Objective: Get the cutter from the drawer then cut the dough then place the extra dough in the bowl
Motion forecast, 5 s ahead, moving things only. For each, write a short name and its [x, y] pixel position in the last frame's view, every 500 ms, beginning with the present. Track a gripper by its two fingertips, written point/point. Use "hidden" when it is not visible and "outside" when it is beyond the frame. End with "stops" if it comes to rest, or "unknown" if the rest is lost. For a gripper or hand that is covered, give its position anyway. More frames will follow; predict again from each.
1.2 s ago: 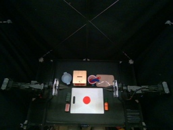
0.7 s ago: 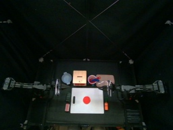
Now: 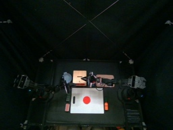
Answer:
wooden drawer with red front: [80, 80] [80, 80] [80, 80] [80, 80] [80, 80] [80, 80] [80, 80] [80, 80] [79, 82] [79, 83] [79, 85]
left gripper: [76, 84]/[76, 85] [77, 85]/[78, 86] [77, 86]/[80, 87] [77, 87]/[81, 88] [77, 86]/[81, 87] [78, 85]/[80, 86] [79, 86]/[80, 86] [79, 86]/[80, 86] [79, 87]/[80, 88] [79, 89]/[81, 89] [79, 91]/[81, 91]
right gripper: [81, 78]/[81, 79] [76, 77]/[76, 77] stops

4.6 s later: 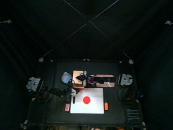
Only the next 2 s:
left gripper: [79, 90]/[81, 90] [79, 91]/[81, 91] [79, 92]/[81, 92] stops

